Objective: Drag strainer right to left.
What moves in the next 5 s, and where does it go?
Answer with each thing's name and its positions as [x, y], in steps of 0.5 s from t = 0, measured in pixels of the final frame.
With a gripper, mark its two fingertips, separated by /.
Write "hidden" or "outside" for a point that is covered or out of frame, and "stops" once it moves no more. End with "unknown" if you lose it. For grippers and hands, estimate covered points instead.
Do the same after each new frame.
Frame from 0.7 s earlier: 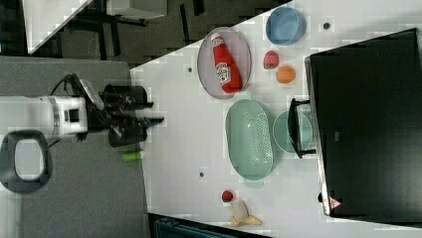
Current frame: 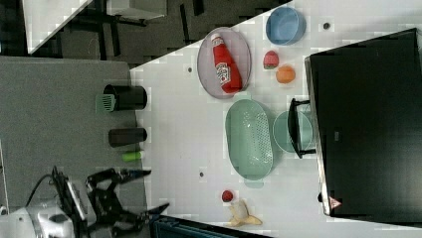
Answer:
green oval strainer: [249, 139] [249, 139] [249, 139] [249, 139] [246, 139] [237, 139] [225, 140] [216, 141] [205, 142] [194, 143] [185, 143]
black robot gripper: [152, 172]/[169, 204] [189, 149]/[202, 179] [226, 127]/[235, 154] [246, 126]/[252, 151] [249, 128]/[253, 153] [236, 129]/[240, 152] [224, 130]/[227, 154] [213, 130]/[215, 153] [202, 130]/[204, 152] [191, 131]/[193, 152] [184, 131]/[186, 152]

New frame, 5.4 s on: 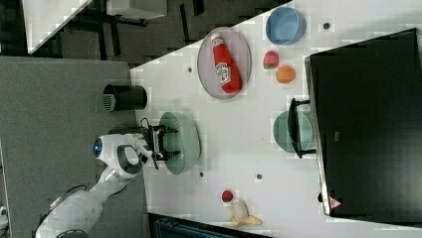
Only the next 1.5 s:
black robot gripper: [179, 131]/[181, 152] [169, 136]/[172, 158] [168, 138]/[171, 159] [167, 139]/[170, 160]

